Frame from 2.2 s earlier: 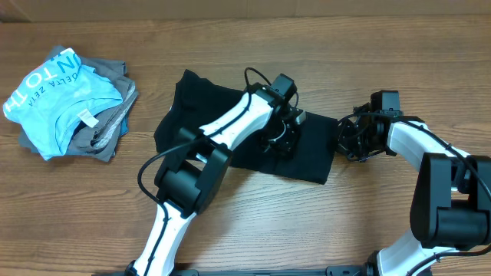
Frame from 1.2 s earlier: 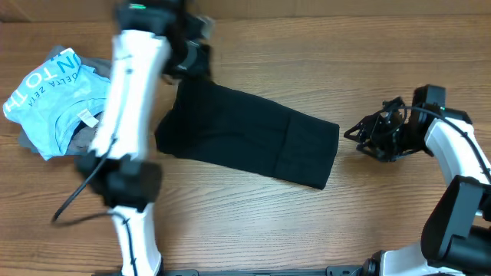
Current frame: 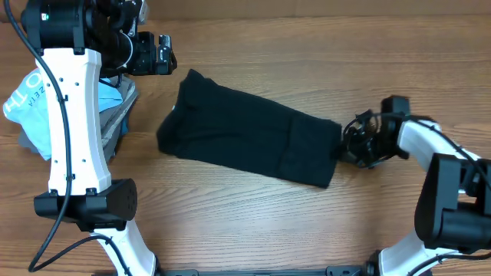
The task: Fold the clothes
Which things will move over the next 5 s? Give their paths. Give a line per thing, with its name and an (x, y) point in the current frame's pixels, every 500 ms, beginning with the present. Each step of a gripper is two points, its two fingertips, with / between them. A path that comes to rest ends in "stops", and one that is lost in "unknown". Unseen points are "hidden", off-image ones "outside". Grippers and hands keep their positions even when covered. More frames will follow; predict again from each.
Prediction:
black garment: (247, 132) (311, 125) (295, 125) (293, 125) (292, 125) (292, 125) (291, 126) stops
robot's left gripper: (132, 71)/(174, 65) (132, 71)/(174, 65) (132, 70)/(174, 65) (132, 70)/(174, 65) (132, 70)/(174, 65) (132, 70)/(174, 65) (132, 70)/(174, 65) (132, 70)/(174, 65) (132, 70)/(174, 65) (132, 70)/(174, 65) (143, 65)/(180, 59)
robot's right gripper: (335, 153)/(335, 154) (384, 115)/(384, 115) (343, 104)/(344, 104) (317, 109)/(326, 112) (325, 113)/(327, 114) (322, 161)/(323, 161) (318, 87)/(321, 88) (299, 102)/(300, 102) (312, 100)/(315, 101) (317, 137)/(321, 138) (310, 134)/(327, 141)

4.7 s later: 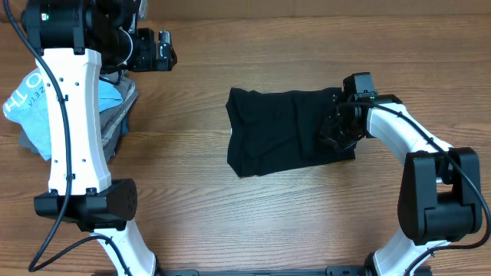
black garment: (290, 130) (290, 130) (290, 130) (292, 130) (297, 131) (281, 134) (259, 137) (254, 139) (261, 141) stops
robot's left gripper: (132, 65)/(174, 60) (175, 82)/(203, 76) (220, 127)/(245, 122) (236, 132)/(257, 125) (261, 140)/(267, 138) (228, 148)/(228, 148) (217, 116)/(217, 116) (266, 136)/(281, 141) (286, 136)/(301, 139) (240, 113)/(240, 113) (228, 119)/(247, 122)
robot's right gripper: (313, 137)/(323, 141) (315, 122)/(327, 126) (332, 126)/(336, 127) (332, 131)/(335, 132) (332, 132)/(335, 134) (338, 138)/(340, 139) (339, 130)/(341, 130) (338, 129)/(340, 130) (338, 129)/(341, 130) (357, 129)/(357, 129) (364, 129)/(364, 129)

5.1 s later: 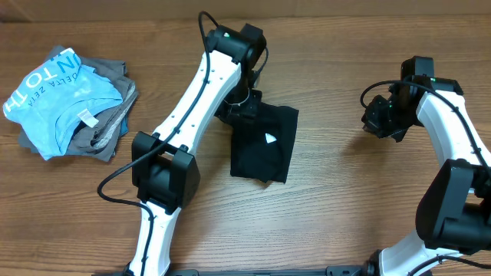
black garment: (262, 141) (262, 141) (262, 141) (263, 141) (263, 140) (263, 140) (271, 140) (278, 140) stops
robot's left gripper: (230, 121)/(248, 124) (229, 121)/(242, 124) (251, 114)/(251, 114) (229, 114)/(250, 122) (221, 97)/(240, 107) (236, 109)/(246, 115) (261, 117)/(262, 117) (300, 107)/(300, 107) (300, 116)/(318, 120) (243, 111)/(260, 111) (261, 154)/(275, 157)
robot's right gripper: (364, 129)/(364, 129) (364, 129)/(364, 129) (364, 128)/(364, 128) (362, 128)/(365, 130) (362, 128)/(365, 131) (362, 128)/(365, 131) (362, 129)/(365, 131) (362, 128)/(365, 131) (353, 124)/(358, 128) (315, 105)/(324, 112) (310, 113)/(321, 125)

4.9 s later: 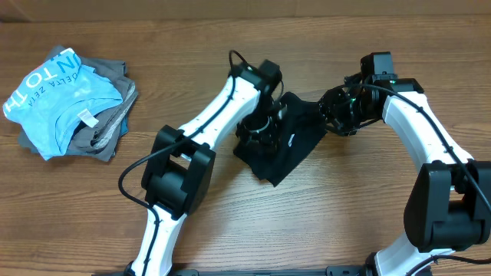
black garment: (281, 139) (281, 139) (281, 139) (292, 141) (309, 137) (306, 138) (303, 140) (302, 140) (302, 140) (286, 132) (272, 125)
robot's left gripper: (261, 150)/(275, 153) (260, 155)/(273, 158) (259, 155)/(274, 158) (258, 154)/(273, 157) (255, 155)/(271, 159) (245, 127)/(266, 128) (249, 123)/(273, 125) (241, 139)/(263, 141) (242, 144)/(260, 143) (226, 125)/(246, 125) (223, 126)/(244, 126)
robot's right gripper: (309, 113)/(320, 125) (316, 110)/(319, 113) (313, 108)/(322, 118) (340, 123)/(340, 124) (357, 121)/(362, 126) (347, 127)/(353, 135) (310, 148)/(315, 151) (338, 160)/(343, 165) (325, 146)/(326, 146) (338, 153)/(339, 154) (297, 120)/(297, 120)

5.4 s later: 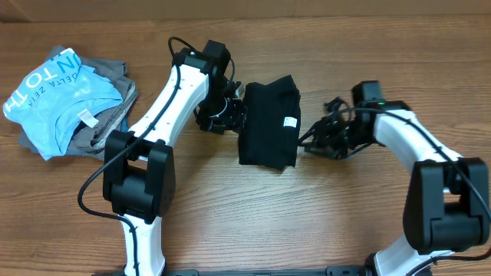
robot's left gripper: (223, 132)/(245, 132) (224, 132)/(246, 132) (237, 153)/(256, 152) (253, 164)/(265, 165) (243, 162)/(243, 162) (212, 167)/(236, 170) (215, 121)/(225, 119) (252, 119)/(254, 119) (253, 119)/(259, 117) (234, 97)/(240, 94) (243, 99)/(253, 97)
robot's right gripper: (297, 146)/(304, 151) (284, 162)/(284, 162) (300, 153)/(300, 153) (299, 148)/(299, 148) (298, 142)/(298, 142) (300, 146)/(307, 148) (291, 132)/(293, 133) (265, 145)/(266, 145) (257, 157)/(257, 157) (258, 142)/(258, 142) (265, 130)/(266, 131)

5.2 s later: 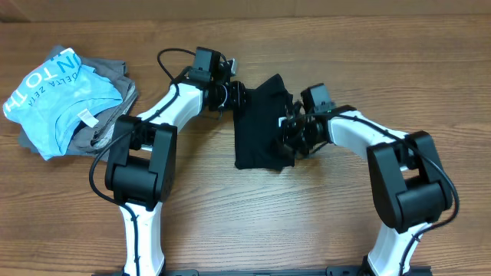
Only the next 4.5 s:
black garment: (265, 125) (269, 130) (272, 133) (284, 131) (302, 129) (302, 129) (287, 125) (210, 103) (133, 82) (72, 65)
robot's left gripper: (239, 100)/(249, 98) (197, 78)/(214, 72) (217, 95)/(238, 94) (218, 88)/(241, 90) (235, 105)/(258, 109) (258, 122)/(279, 122) (276, 128)/(293, 127) (278, 135)/(279, 134) (171, 76)/(172, 75) (47, 77)/(48, 75)
robot's right gripper: (267, 150)/(268, 150) (285, 158)/(287, 160) (292, 153)/(294, 154) (306, 149)/(307, 150) (351, 123)/(352, 124) (318, 139)/(321, 140) (316, 145)/(318, 147) (324, 159)/(325, 160) (342, 134)/(344, 134) (342, 133)/(344, 134)

